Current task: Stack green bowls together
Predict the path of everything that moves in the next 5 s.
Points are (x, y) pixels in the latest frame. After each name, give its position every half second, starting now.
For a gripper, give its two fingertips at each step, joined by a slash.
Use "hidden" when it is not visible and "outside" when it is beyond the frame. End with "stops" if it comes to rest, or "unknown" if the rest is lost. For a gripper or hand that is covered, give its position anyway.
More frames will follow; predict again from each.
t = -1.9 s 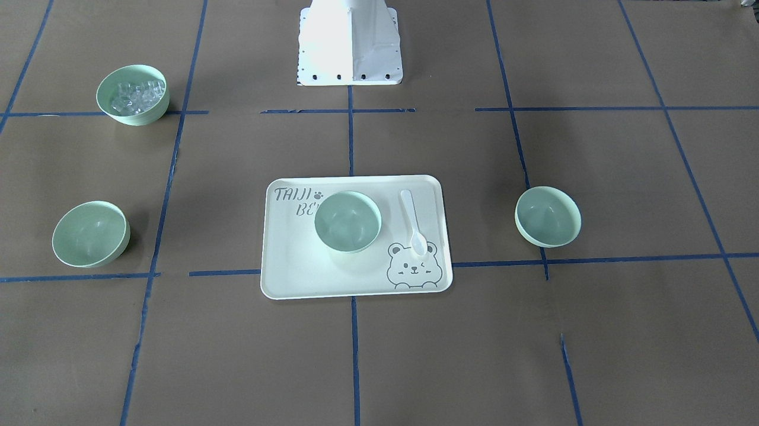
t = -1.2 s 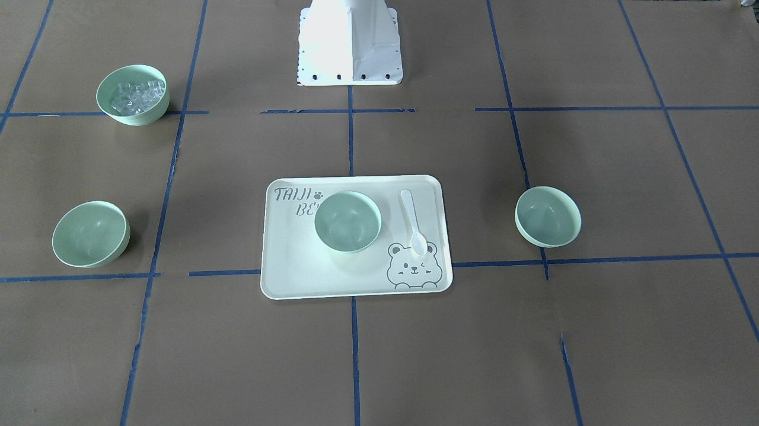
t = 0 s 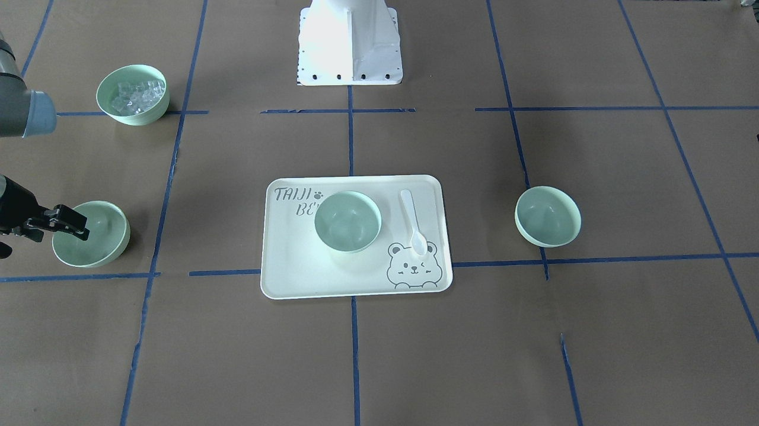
empty green bowl: (91, 234) (99, 231) (111, 228) (170, 217) (233, 214) (298, 213) (350, 213) (351, 217) stops
robot's left gripper: outside outside outside outside outside outside outside outside/(758, 144) (737, 182)/(692, 172) (650, 207)/(609, 203) (611, 214)/(575, 212)
robot's right gripper: (84, 236)/(41, 238) (86, 238)/(61, 239) (82, 234)/(80, 234) (144, 224)/(141, 224) (276, 200)/(274, 200) (318, 206)/(316, 206) (322, 212)/(319, 212) (330, 218)/(319, 217) (309, 223)/(272, 216) (202, 228)/(162, 224) (174, 230)/(133, 227)

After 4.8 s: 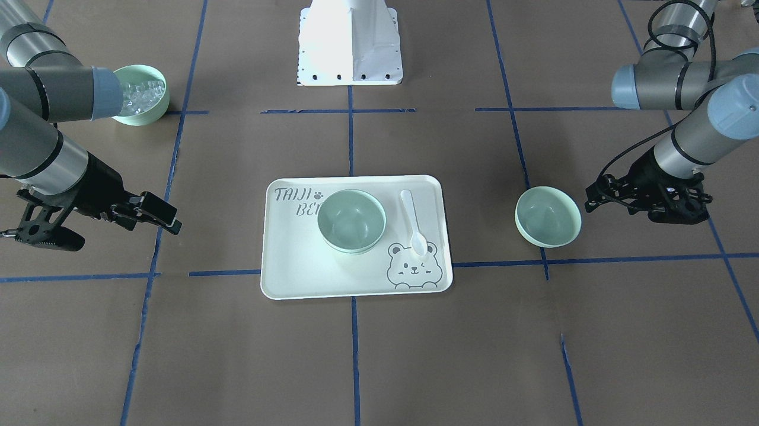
empty green bowl: (548, 217) (548, 217) (509, 217) (465, 217) (414, 216) (355, 212) stops
robot's left gripper: (620, 213)/(582, 211) (597, 214)/(565, 212) (576, 216)/(566, 215) (534, 221)/(532, 221) (434, 214)/(432, 214) (391, 209)/(389, 209) (387, 206)/(384, 205) (421, 213)/(389, 211) (542, 209)/(496, 198) (717, 198)/(665, 183) outside
robot's right gripper: (176, 230)/(135, 227) (173, 230)/(131, 227) (158, 231)/(118, 227) (135, 233)/(93, 230) (128, 232)/(86, 229) (127, 231)/(86, 228) (127, 231)/(86, 228) (125, 231)/(83, 228) (83, 234)/(39, 233) outside outside

